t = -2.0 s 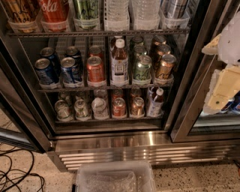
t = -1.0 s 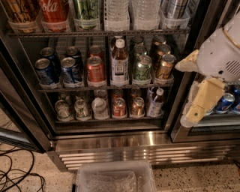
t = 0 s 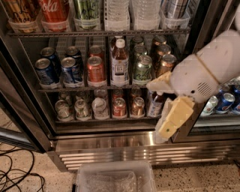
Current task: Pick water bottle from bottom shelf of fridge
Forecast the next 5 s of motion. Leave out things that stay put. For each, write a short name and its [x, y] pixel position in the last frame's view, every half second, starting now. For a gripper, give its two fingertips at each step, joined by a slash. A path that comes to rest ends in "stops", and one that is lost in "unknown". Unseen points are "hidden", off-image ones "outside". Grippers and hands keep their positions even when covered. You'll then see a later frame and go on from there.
robot gripper with yellow fingers: [147, 86]/[158, 142] [139, 109]/[144, 162] [132, 132]/[130, 181] [128, 152]/[116, 190] [125, 154]/[108, 190] [126, 151]/[102, 190] [129, 149]/[98, 190] [135, 133]/[102, 176] [147, 118]/[107, 157] [150, 108]/[107, 145] [136, 112]/[98, 150]

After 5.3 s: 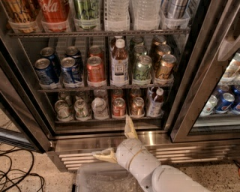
robot gripper with yellow fingers: [127, 115]/[92, 153] [124, 114]/[87, 151] [122, 111]/[84, 148] [119, 118]/[83, 154] [109, 124]/[77, 157] [97, 130]/[69, 156] [95, 129]/[68, 149] [98, 127]/[70, 141] [98, 125]/[71, 135] [100, 123]/[77, 130] [101, 121]/[79, 128]

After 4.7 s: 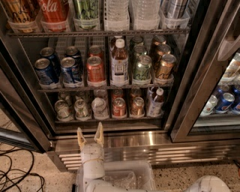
robot gripper with yellow fingers: [100, 122]/[79, 128] [102, 120]/[78, 128] [101, 120]/[76, 127] [103, 118]/[78, 124] [109, 118]/[84, 122] [108, 116]/[83, 121] [107, 116]/[83, 120] [106, 111]/[89, 113] [106, 108]/[91, 110] [109, 106]/[90, 108] [111, 104]/[88, 107]

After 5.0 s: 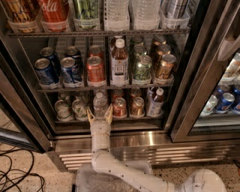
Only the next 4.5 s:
clear plastic water bottle: [101, 105] [99, 104] [99, 104] [99, 105] [99, 107] [100, 109] [100, 110] [101, 111] [102, 112] [108, 111]
robot gripper with yellow fingers: [111, 104]/[88, 107] [109, 101]/[91, 104] [107, 101]/[91, 104] [107, 101]/[92, 105] [108, 103]/[92, 105] [108, 104]/[93, 106] [108, 105]/[92, 107] [109, 106]/[93, 108] [110, 107]/[93, 109] [118, 107]/[98, 110]

